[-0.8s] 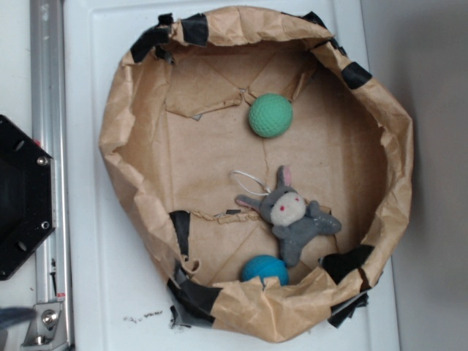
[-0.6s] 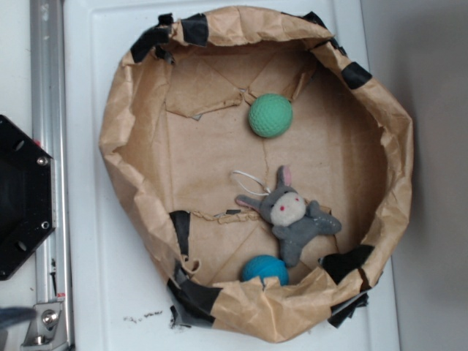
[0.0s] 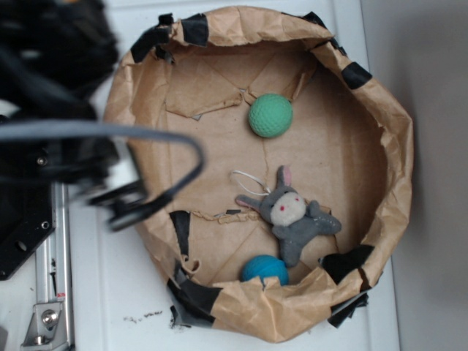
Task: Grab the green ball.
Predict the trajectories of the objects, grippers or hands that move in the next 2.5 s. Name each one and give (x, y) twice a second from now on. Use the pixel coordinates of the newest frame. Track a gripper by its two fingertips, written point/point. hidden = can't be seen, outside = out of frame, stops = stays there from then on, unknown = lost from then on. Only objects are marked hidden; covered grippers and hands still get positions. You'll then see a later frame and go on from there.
green ball: (271, 116) (271, 115) (274, 115) (277, 113) (279, 112) (283, 97)
black robot gripper: (121, 173)/(92, 98) (234, 162)/(193, 105) (272, 148)/(228, 94) (300, 133)/(260, 91) (298, 127)/(265, 93) (306, 116)/(268, 73)

